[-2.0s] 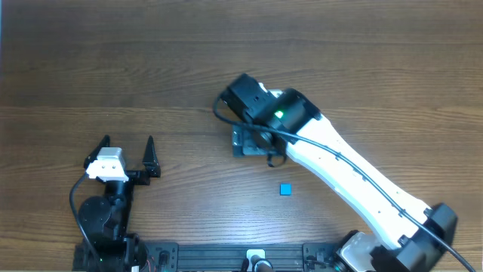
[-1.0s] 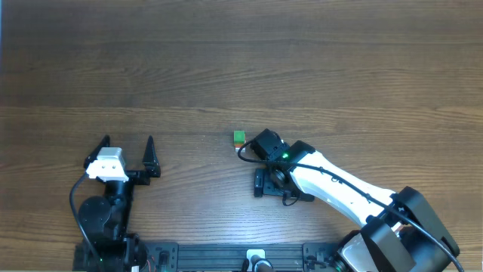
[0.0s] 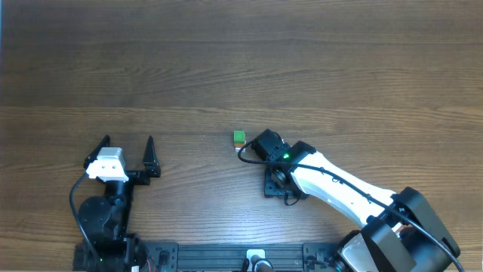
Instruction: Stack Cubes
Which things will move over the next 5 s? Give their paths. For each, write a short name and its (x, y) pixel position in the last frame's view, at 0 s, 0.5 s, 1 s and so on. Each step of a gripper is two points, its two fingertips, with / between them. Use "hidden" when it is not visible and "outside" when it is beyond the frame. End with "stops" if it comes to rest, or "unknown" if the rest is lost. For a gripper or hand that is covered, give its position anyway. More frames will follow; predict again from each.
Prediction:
right gripper: (279, 189)/(292, 189) (279, 189)/(292, 189) (279, 189)/(291, 189) (270, 175)/(283, 175) (250, 142)/(262, 142) (237, 130)/(249, 130) (233, 132)/(245, 132) (233, 134)/(245, 134) (233, 134)/(245, 134) (228, 133)/(250, 133) (229, 113)/(266, 113)

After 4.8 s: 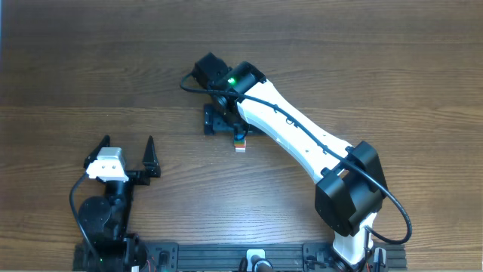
right gripper: (220, 131)/(257, 131) (243, 87)/(281, 87) (311, 74)/(361, 74) (332, 89)/(381, 90) (340, 106)/(388, 109) (345, 125)/(392, 129) (340, 132)/(386, 136) stops

